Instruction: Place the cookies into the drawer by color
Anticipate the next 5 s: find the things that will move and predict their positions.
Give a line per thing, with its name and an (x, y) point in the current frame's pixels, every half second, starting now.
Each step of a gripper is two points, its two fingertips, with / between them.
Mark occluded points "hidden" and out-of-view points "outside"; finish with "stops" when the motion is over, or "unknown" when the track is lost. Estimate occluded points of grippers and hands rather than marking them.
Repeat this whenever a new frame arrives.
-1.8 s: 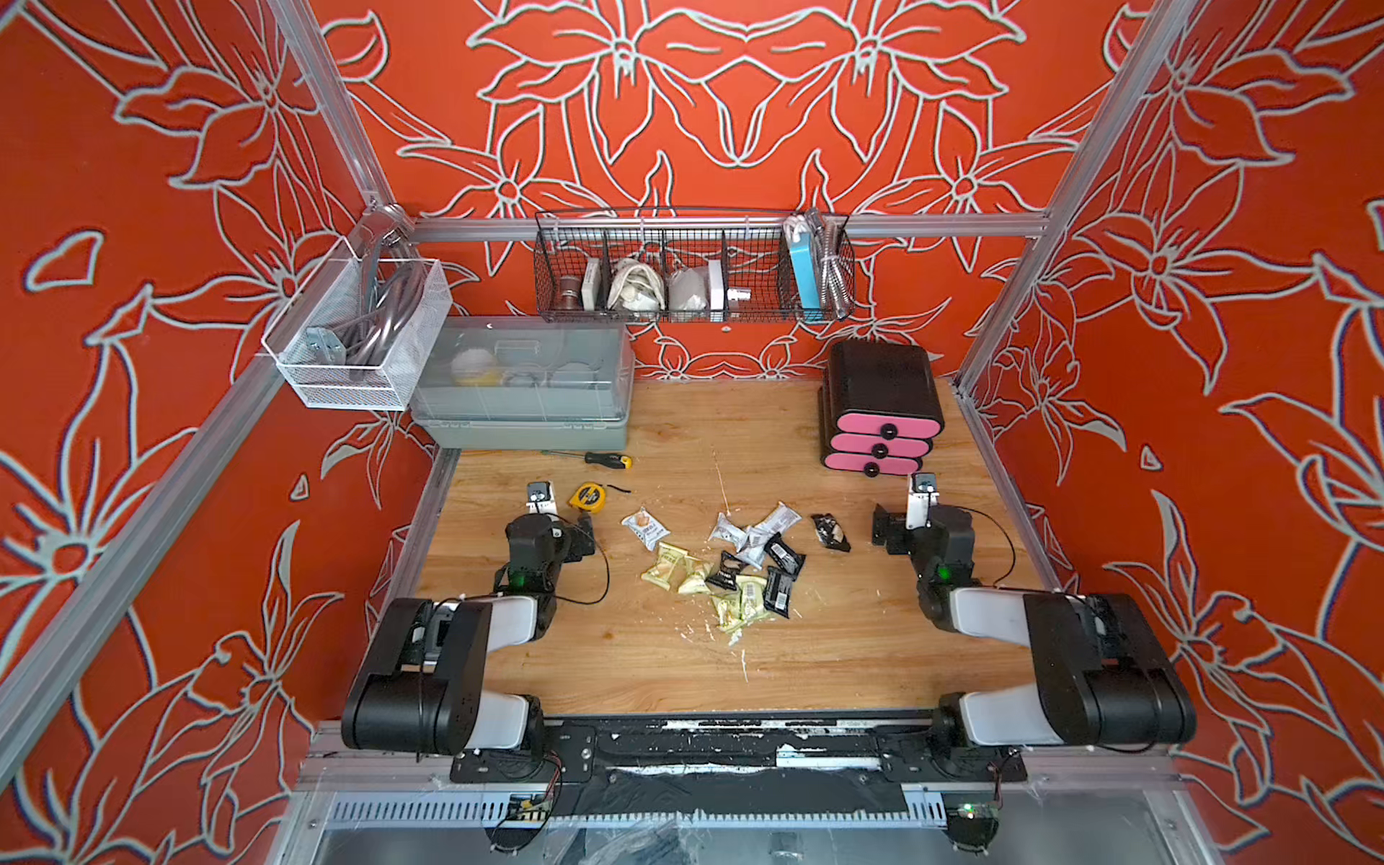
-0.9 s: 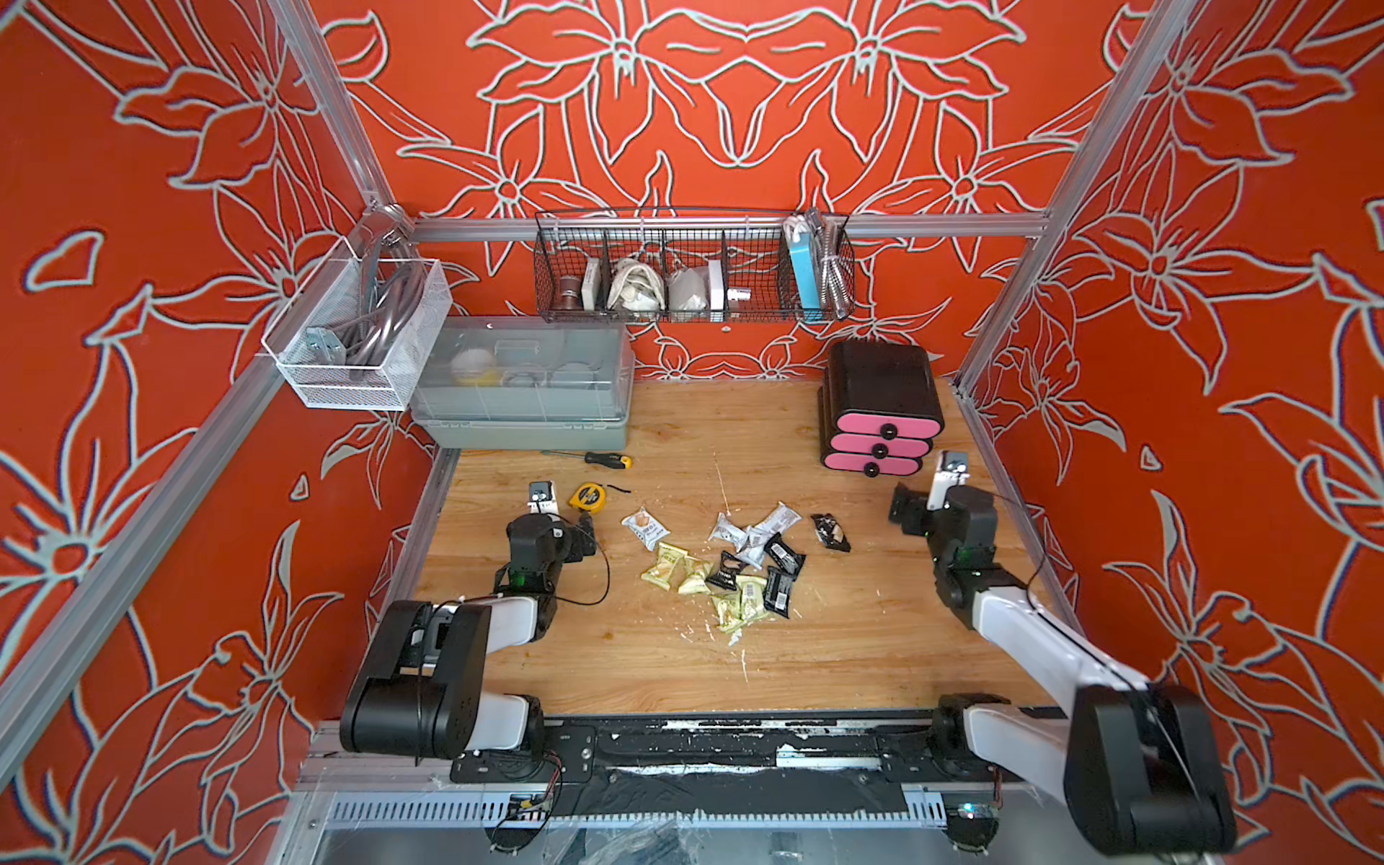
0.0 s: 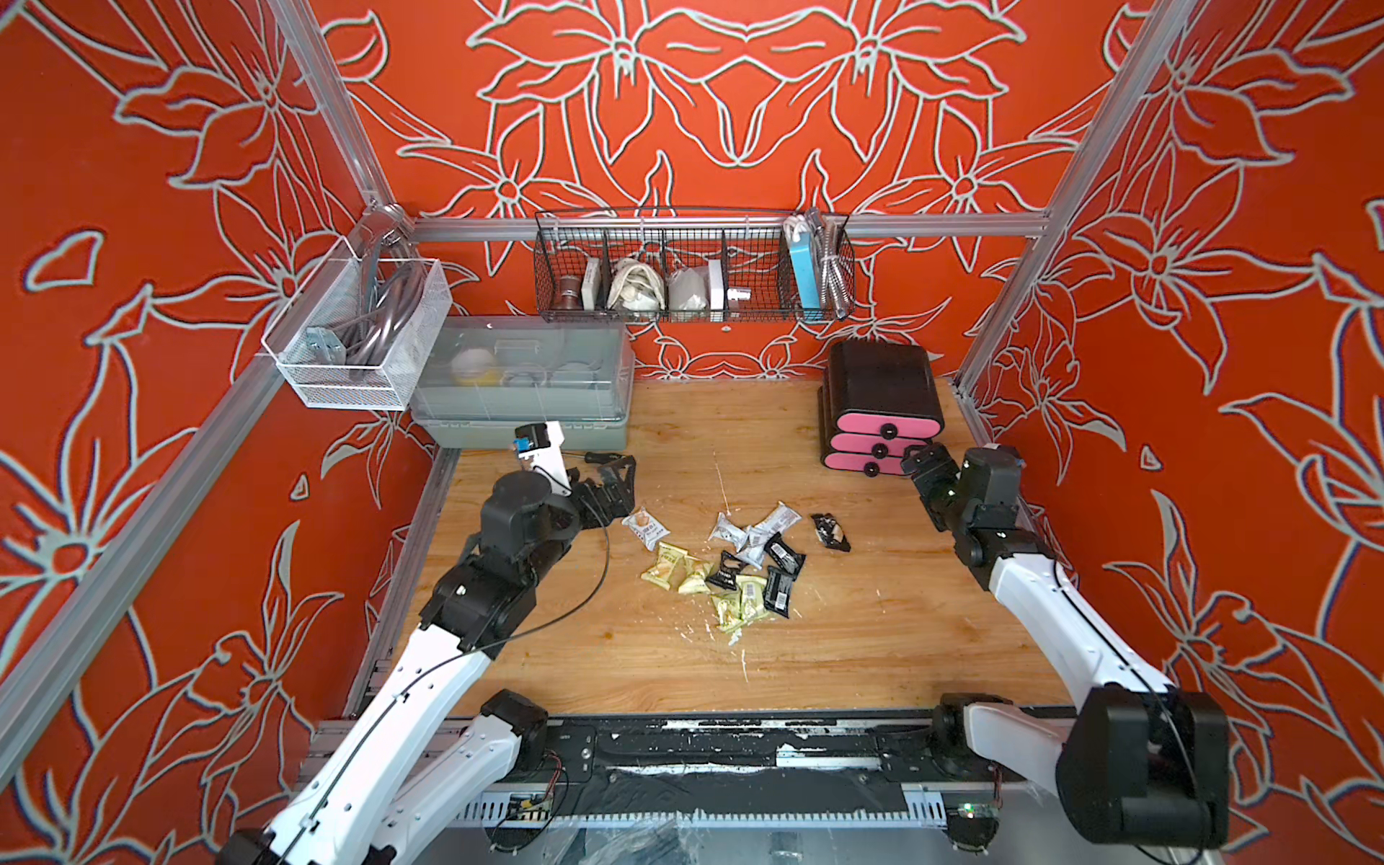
pink drawer with black knob: (885, 400) (885, 400) (885, 398) (885, 398) (885, 398) (885, 403) (889, 431) (891, 451) stops
robot's left gripper: (582, 472)/(634, 462) (608, 487)/(661, 498) stops
robot's right gripper: (910, 447)/(933, 488) (917, 418)/(923, 454) (904, 410)/(906, 437) (893, 419)/(895, 441) (886, 419)/(887, 436) (887, 424)/(888, 438) (891, 472)/(893, 485) (886, 497)/(894, 519) (897, 495)/(913, 530) (831, 528)/(861, 531) (793, 567)/(826, 556)

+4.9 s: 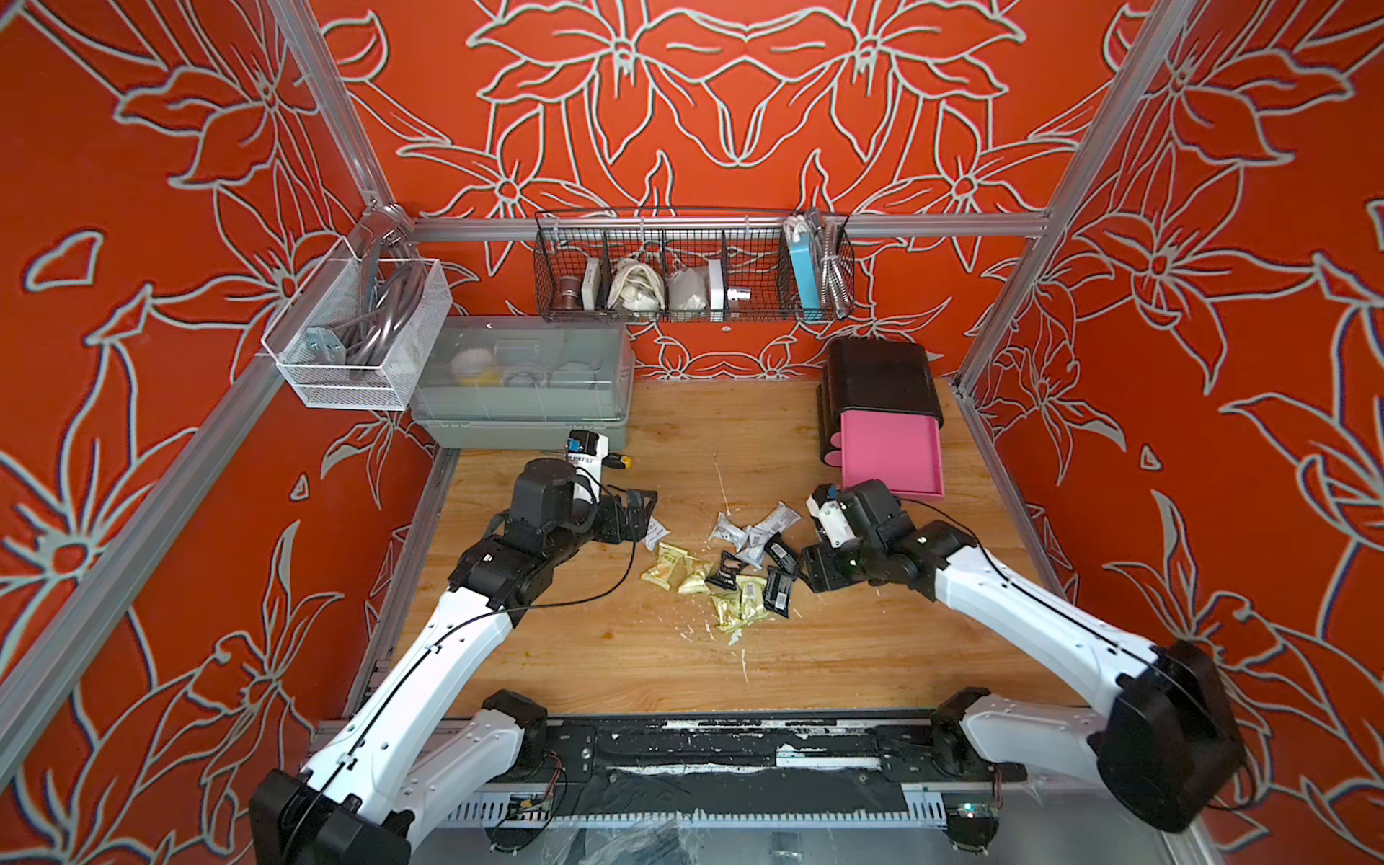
black cookie packet: (785, 556) (792, 544) (798, 533) (805, 521) (864, 447) (869, 461) stops
robot's right gripper: (796, 570)/(829, 561) (772, 557)/(802, 546) (777, 562)/(791, 556) (796, 522)/(805, 519) (861, 436)/(872, 435) (870, 463)/(880, 462) (856, 454)/(880, 454) (832, 510)/(858, 505) (828, 541)/(857, 536) (823, 544)/(847, 541) (834, 550)/(836, 550)

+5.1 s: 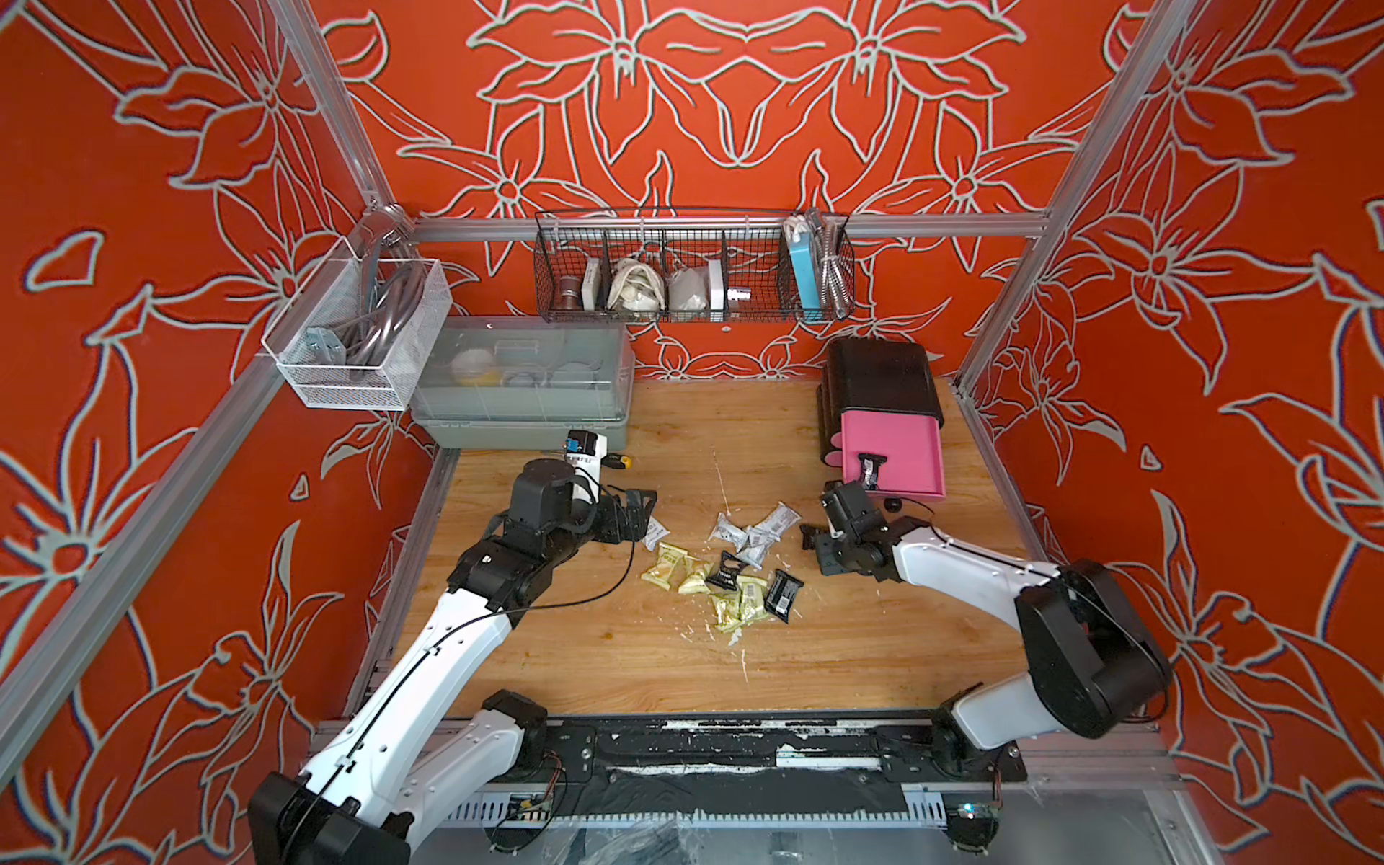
black cookie packet: (817, 536) (837, 478) (869, 448) (891, 449) (898, 459) (903, 472) stops
robot's right gripper: (833, 551)/(835, 551) (847, 497)/(848, 497) (893, 449)/(895, 449) (906, 468)/(908, 469) (894, 468)/(910, 474) (881, 466)/(900, 470) (815, 562)/(838, 560) (794, 587)/(835, 585) (769, 585)/(811, 585) (766, 593)/(802, 595) (772, 594)/(795, 596)

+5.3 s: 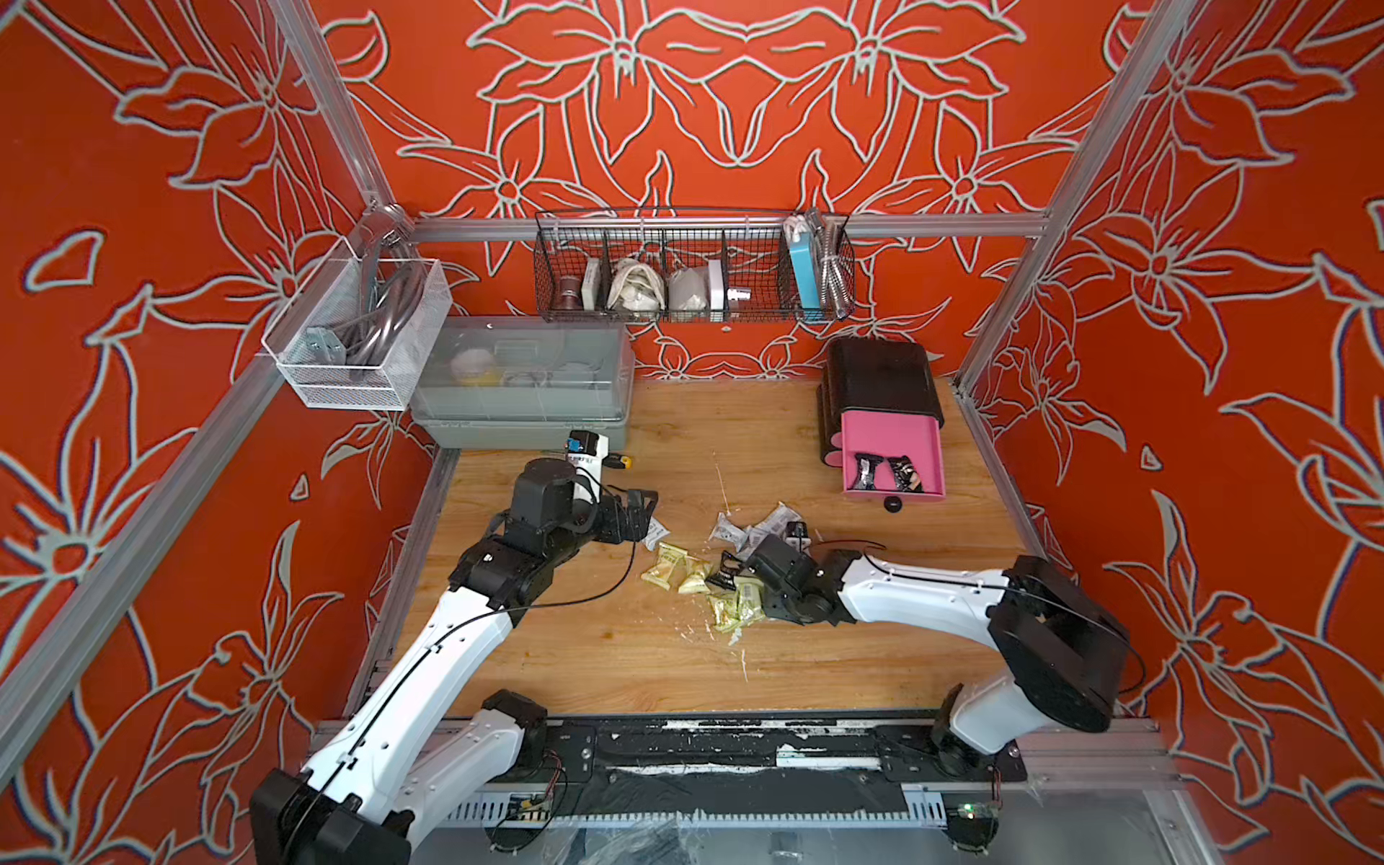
robot's left gripper: (604, 491)/(656, 497) (614, 494)/(664, 503) (621, 495)/(669, 507) (621, 495)/(669, 507) (620, 495)/(668, 506) (623, 500)/(672, 514) (641, 526)/(688, 540) (678, 540)/(720, 545) (717, 559)/(750, 568) (714, 572)/(735, 579) (732, 549)/(750, 554)
robot's right gripper: (777, 595)/(799, 597) (797, 536)/(819, 538) (866, 453)/(889, 461) (904, 440)/(923, 452) (894, 429)/(922, 445) (905, 420)/(936, 438) (809, 555)/(830, 555) (761, 606)/(782, 598) (774, 615)/(795, 606) (785, 625)/(806, 616) (826, 600)/(852, 596)

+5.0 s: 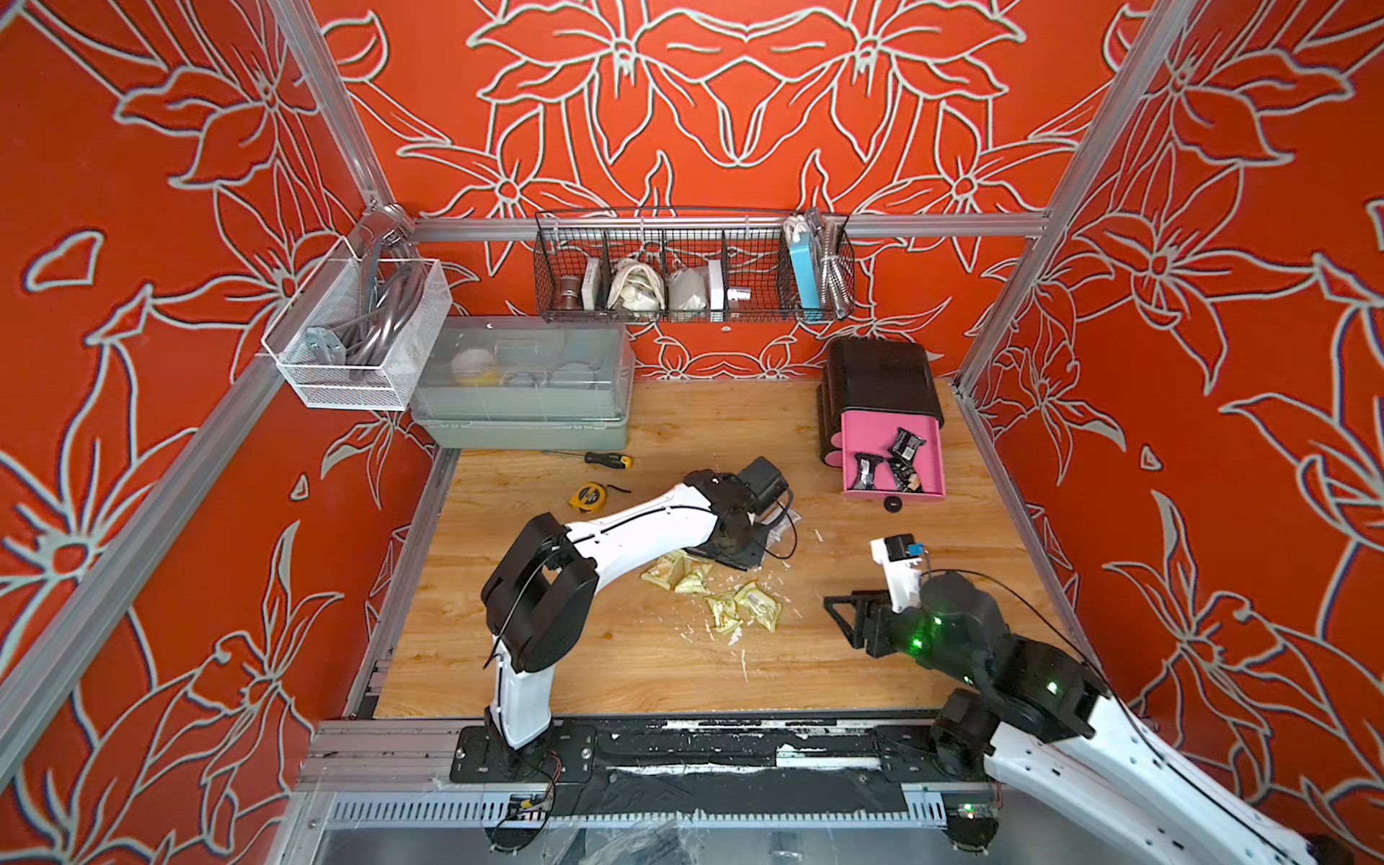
robot's left gripper: (732, 549)/(750, 554) (847, 450)/(867, 454) (879, 431)/(898, 437) (876, 414)/(905, 426) (850, 410)/(889, 425) (693, 512)/(738, 534) (568, 561)/(626, 586) stops
robot's right gripper: (825, 600)/(852, 596) (936, 576)/(975, 589) (945, 582)/(984, 597) (944, 583)/(983, 597) (908, 577)/(951, 585) (844, 522)/(886, 526) (901, 492)/(925, 518) (902, 498)/(912, 519) (896, 488)/(903, 505) (889, 494)/(899, 511) (879, 488)/(888, 503)

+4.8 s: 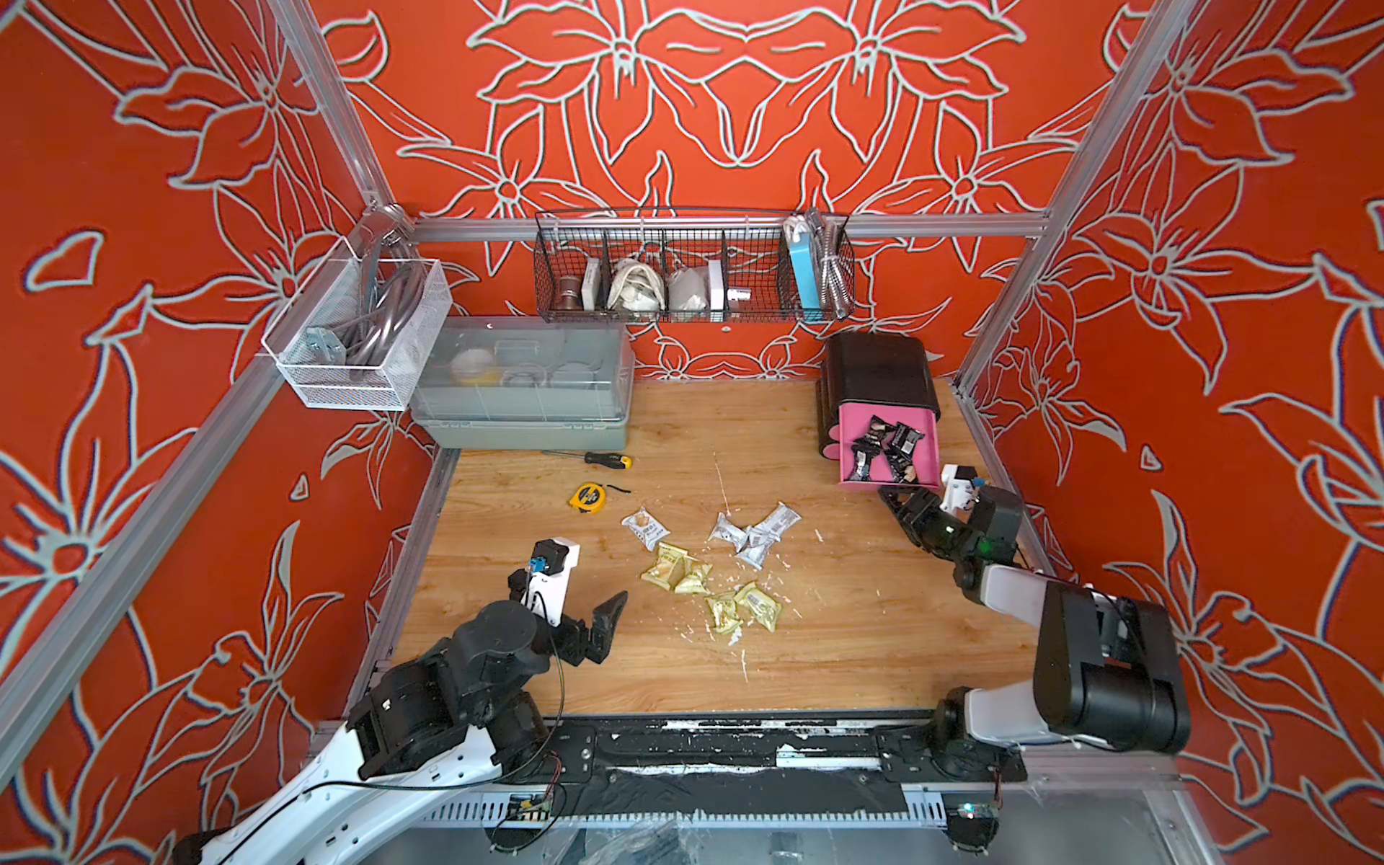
pink drawer with black knob: (889, 445) (889, 445) (890, 444) (888, 430) (883, 409) (879, 397) (876, 394) stops
black cookie packet: (861, 463) (861, 463) (865, 457) (864, 442) (859, 421) hidden hidden hidden hidden hidden hidden
black cookie packet: (900, 465) (900, 465) (902, 458) (900, 442) (894, 421) hidden hidden hidden hidden hidden hidden
robot's right gripper: (881, 489)/(890, 504) (879, 489)/(886, 500) (883, 489)/(890, 498) (891, 463)/(900, 473) (877, 440)/(886, 450) (872, 426)/(882, 436) (861, 416)/(878, 430) (859, 411)/(874, 425) (845, 425)/(846, 426) (843, 413)/(844, 414) (874, 428)/(879, 433)

